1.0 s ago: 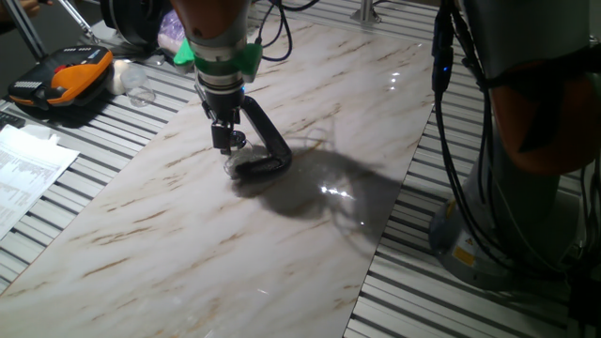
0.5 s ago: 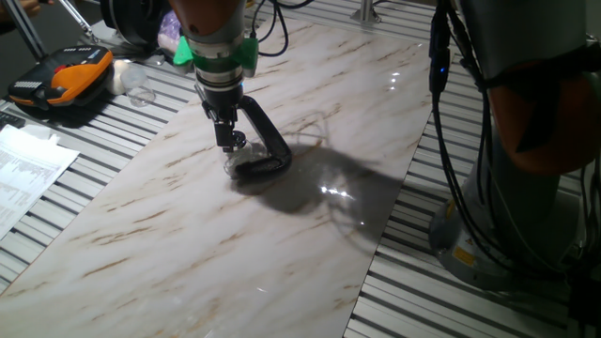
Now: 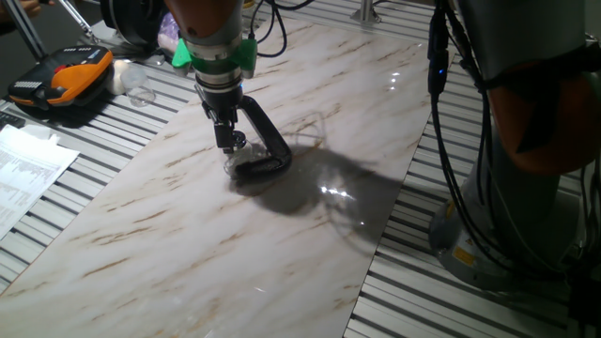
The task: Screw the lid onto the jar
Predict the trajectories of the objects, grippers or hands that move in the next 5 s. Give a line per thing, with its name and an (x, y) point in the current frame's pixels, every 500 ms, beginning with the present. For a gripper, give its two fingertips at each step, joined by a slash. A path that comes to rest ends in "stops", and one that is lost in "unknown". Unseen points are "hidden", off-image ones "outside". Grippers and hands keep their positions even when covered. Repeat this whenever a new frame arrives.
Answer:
gripper: (227, 149)/(232, 121) (230, 149)/(234, 127) (232, 150)/(235, 128) (233, 150)/(237, 129) (233, 151)/(237, 130) (234, 151)/(237, 129) (234, 149)/(237, 133) stops

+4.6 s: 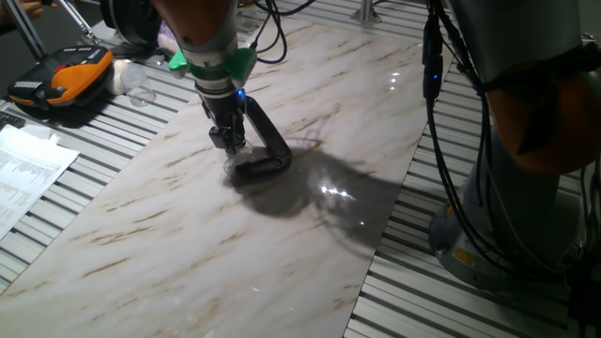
gripper: (231, 150)/(239, 134) (230, 150)/(240, 134) (228, 149)/(240, 134) (227, 149)/(241, 135) (226, 149)/(242, 136) (225, 149)/(242, 137) (223, 149)/(243, 138) (218, 149)/(247, 133) (214, 139)/(247, 120) (224, 128)/(241, 115) (231, 125)/(236, 120)

